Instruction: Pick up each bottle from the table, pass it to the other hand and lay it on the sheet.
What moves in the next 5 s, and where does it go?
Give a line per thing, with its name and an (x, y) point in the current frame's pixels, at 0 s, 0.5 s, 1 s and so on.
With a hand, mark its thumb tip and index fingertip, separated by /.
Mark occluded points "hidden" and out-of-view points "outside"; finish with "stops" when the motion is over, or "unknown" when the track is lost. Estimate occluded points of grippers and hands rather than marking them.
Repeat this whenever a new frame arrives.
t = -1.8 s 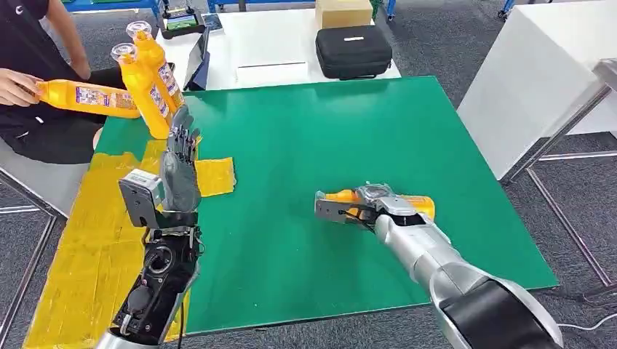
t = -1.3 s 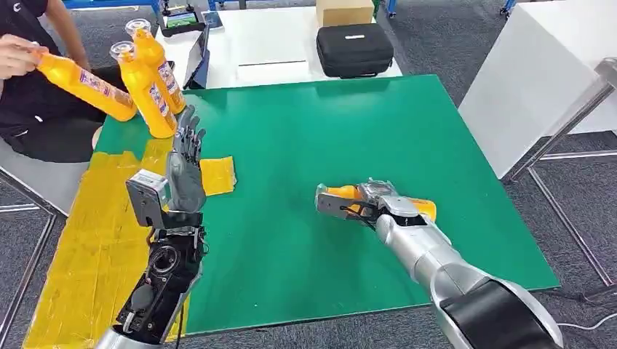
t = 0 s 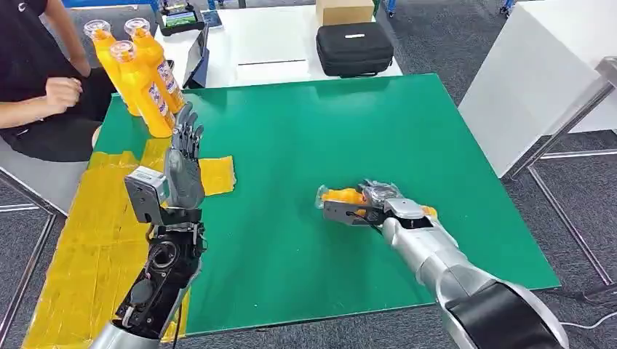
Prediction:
left robot hand: (201, 127)/(189, 103) (190, 121)/(180, 102) (179, 115)/(171, 101) (176, 126)/(163, 104) (158, 138)/(143, 115) (142, 147)/(124, 124) (132, 151)/(113, 128) (130, 151)/(110, 129) (131, 149)/(110, 126) (136, 145)/(116, 122) (148, 137)/(128, 115)
right robot hand: (364, 212)/(362, 183) (369, 215)/(366, 183) (374, 217)/(370, 183) (378, 218)/(374, 182) (373, 205)/(375, 159) (383, 224)/(388, 162) (394, 247)/(398, 185) (403, 250)/(411, 194) (410, 249)/(421, 199) (413, 249)/(422, 207) (405, 234)/(415, 197)
human hand on the left: (77, 82)/(81, 91) (91, 97)/(95, 105) (105, 112)/(109, 119) (109, 115)/(113, 122) (109, 116)/(113, 122) (109, 116)/(113, 122) (109, 116)/(113, 122) (109, 115)/(113, 122) (109, 114)/(113, 121) (109, 115)/(113, 121) (107, 118)/(109, 126)

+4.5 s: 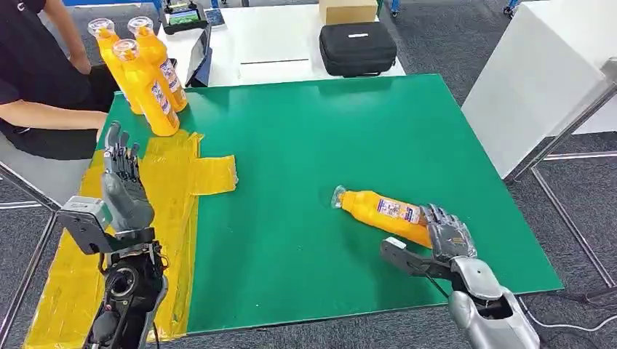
orange juice bottle: (389, 214) (387, 212) (385, 207) (375, 204) (377, 154) (332, 142) (275, 143) (222, 153) (191, 193) (187, 195) (181, 195)
left robot hand: (136, 145)/(116, 122) (148, 137)/(128, 115) (148, 135)/(129, 113) (167, 147)/(148, 124) (193, 168)/(174, 146) (207, 172)/(185, 151) (217, 172)/(191, 152) (223, 175)/(194, 153) (211, 188)/(185, 154) (206, 186)/(185, 158) (203, 184)/(184, 161)
right robot hand: (413, 249)/(422, 207) (405, 234)/(415, 197) (401, 228)/(410, 201) (393, 225)/(401, 199) (378, 195)/(404, 157) (337, 185)/(363, 144) (290, 182)/(310, 140) (249, 187)/(260, 145) (233, 219)/(228, 176) (230, 223)/(223, 179) (226, 225)/(219, 180)
human hand on the left: (109, 115)/(113, 121) (107, 118)/(109, 126) (108, 119)/(107, 128) (108, 117)/(108, 126) (104, 124)/(102, 138) (103, 124)/(100, 137) (102, 120)/(100, 132) stops

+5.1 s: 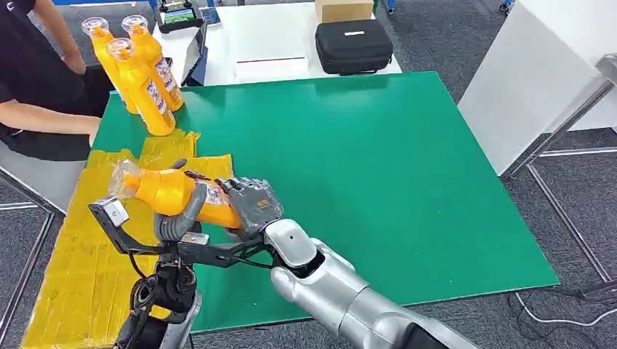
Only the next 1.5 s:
orange juice bottle: (180, 195) (130, 184) (93, 192) (166, 208)
left robot hand: (202, 184)/(183, 161) (157, 172)/(119, 147) (136, 180)/(86, 155) (193, 216)/(188, 182)
right robot hand: (225, 226)/(218, 180) (270, 214)/(273, 162) (346, 191)/(370, 145) (362, 181)/(378, 139)

